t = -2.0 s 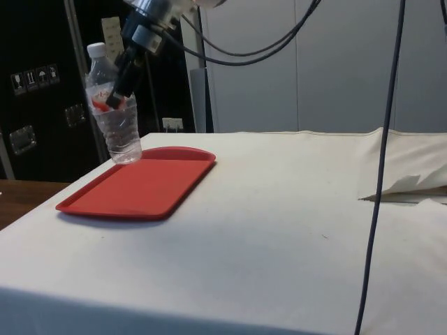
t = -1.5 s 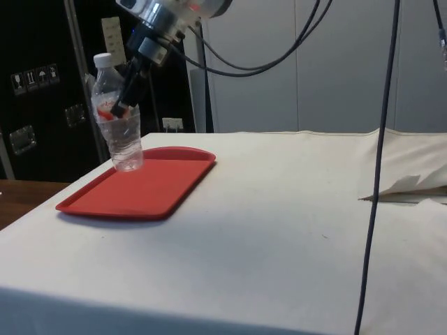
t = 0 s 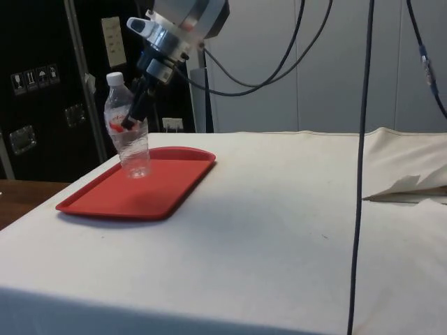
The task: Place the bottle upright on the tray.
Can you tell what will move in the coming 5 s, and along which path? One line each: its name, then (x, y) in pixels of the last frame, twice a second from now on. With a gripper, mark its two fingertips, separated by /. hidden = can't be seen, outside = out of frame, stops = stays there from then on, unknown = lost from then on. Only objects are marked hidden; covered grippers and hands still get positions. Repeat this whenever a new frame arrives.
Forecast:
clear plastic bottle: (128, 128) (130, 129) (130, 132) (129, 135) (128, 139) (126, 141) (127, 138) (129, 138) (130, 139) (130, 141) (129, 144)
black robot gripper: (126, 127)/(123, 117) (128, 127)/(125, 118) (128, 130)/(125, 121) (127, 133)/(124, 124) (127, 136)/(124, 127) (126, 139)/(123, 130) (125, 135)/(123, 127) (127, 136)/(125, 127) (129, 136)/(126, 128) (127, 138)/(125, 130) (126, 142)/(124, 133)

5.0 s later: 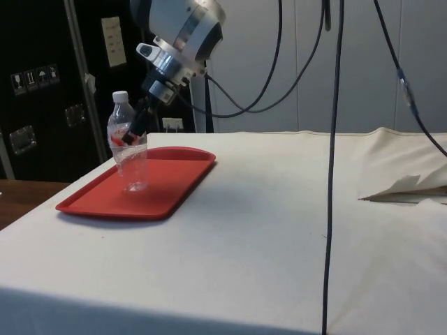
clear plastic bottle: (129, 144) (124, 145) (121, 145) stops
black robot gripper: (126, 142)/(124, 133) (126, 144)/(123, 131) (129, 143)/(126, 128) (129, 143)/(126, 128) (136, 142)/(134, 127) (148, 135)/(143, 121) (154, 125)/(148, 112) (158, 121)/(148, 108) (161, 118)/(149, 104) stops

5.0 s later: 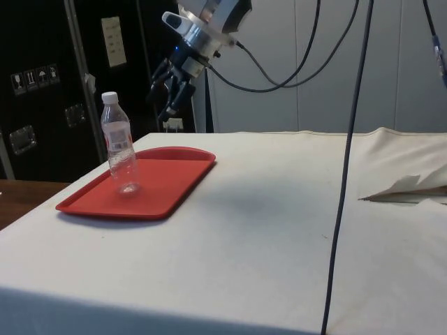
black robot gripper: (162, 120)/(147, 101) (164, 119)/(146, 100) (165, 119)/(144, 99) (166, 119)/(142, 98) (166, 119)/(141, 98) (166, 119)/(141, 98) (166, 120)/(141, 98) (166, 115)/(141, 92) (164, 103)/(140, 79) (163, 90)/(139, 65) (161, 74)/(138, 48)

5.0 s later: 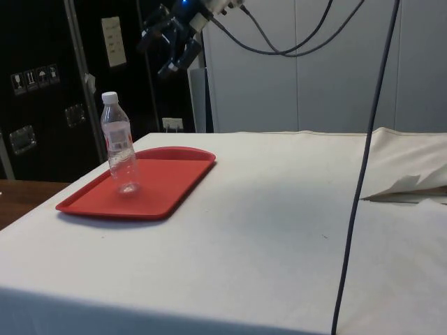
black robot gripper: (161, 75)/(138, 50) (163, 57)/(139, 30) (163, 39)/(139, 10) (161, 23)/(137, 1) (156, 16)/(134, 0) (151, 17)/(130, 0) (150, 18)/(129, 0) (151, 18)/(130, 0) stops

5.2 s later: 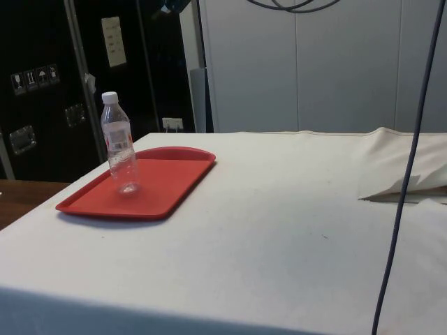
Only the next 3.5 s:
black robot gripper: (154, 17)/(131, 0) (153, 15)/(131, 0) (152, 13)/(130, 0) (151, 9)/(129, 0) (150, 8)/(128, 0) outside outside outside

